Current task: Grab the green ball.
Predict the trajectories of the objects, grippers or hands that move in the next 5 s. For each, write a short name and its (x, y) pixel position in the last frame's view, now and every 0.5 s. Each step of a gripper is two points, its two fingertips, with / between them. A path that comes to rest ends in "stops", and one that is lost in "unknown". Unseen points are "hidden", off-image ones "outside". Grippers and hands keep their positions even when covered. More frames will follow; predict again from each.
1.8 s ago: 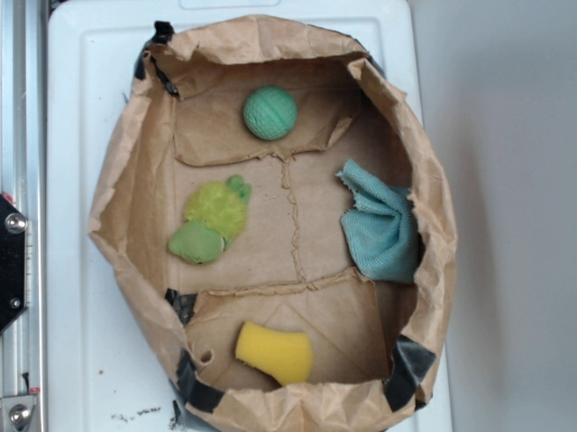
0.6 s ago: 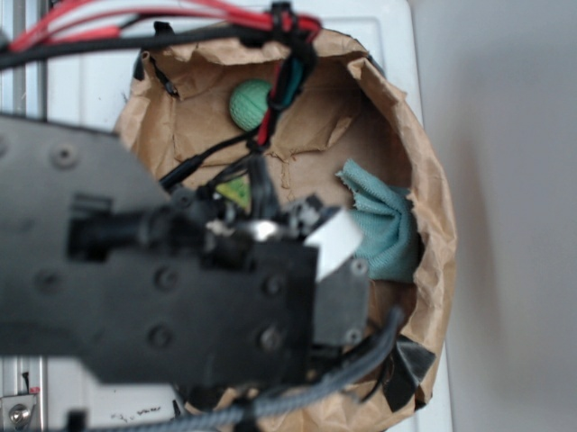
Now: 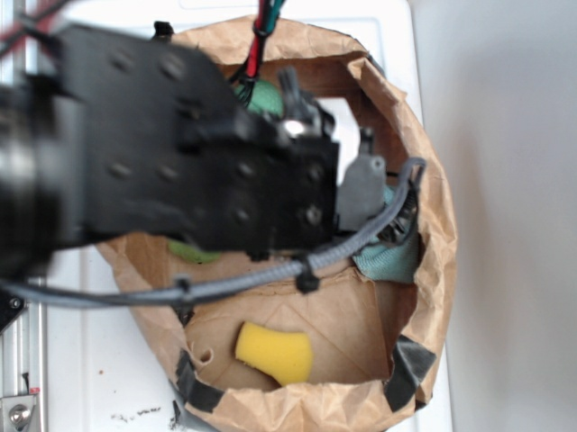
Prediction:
black robot gripper: (216, 162)/(288, 220) (252, 152)/(318, 211) (270, 149)/(329, 207) (252, 149)/(307, 207) (189, 108)/(252, 166) (268, 104)/(324, 159) (269, 107)/(323, 161) (224, 108)/(285, 165) (218, 108)/(278, 166) (231, 111)/(286, 166) (270, 109)/(322, 163)

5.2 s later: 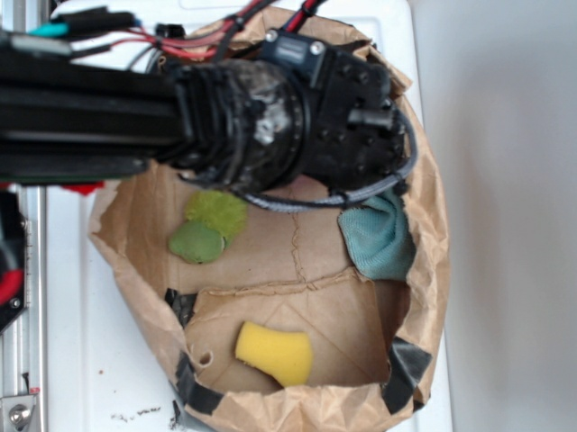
black robot gripper: (288, 108)/(338, 162) (311, 104)/(361, 158) (298, 117)/(352, 175) (264, 131)/(327, 190) (241, 135)/(306, 194) (235, 125)/(300, 181) (243, 108)/(307, 164) (251, 108)/(310, 162) (212, 95)/(275, 151) (219, 98)/(275, 153) (275, 95)/(325, 144)

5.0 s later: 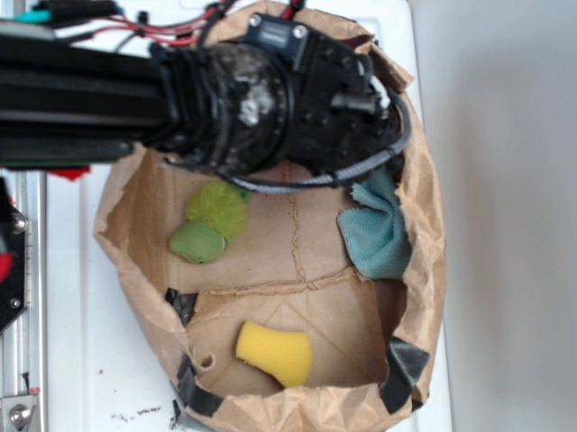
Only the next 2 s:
green ball: hidden hidden hidden (241, 177) (234, 220)
black robot gripper: (275, 95)/(325, 144) (299, 102)/(340, 142) (284, 117)/(325, 155) (228, 154)/(268, 191) (207, 203)/(254, 245)

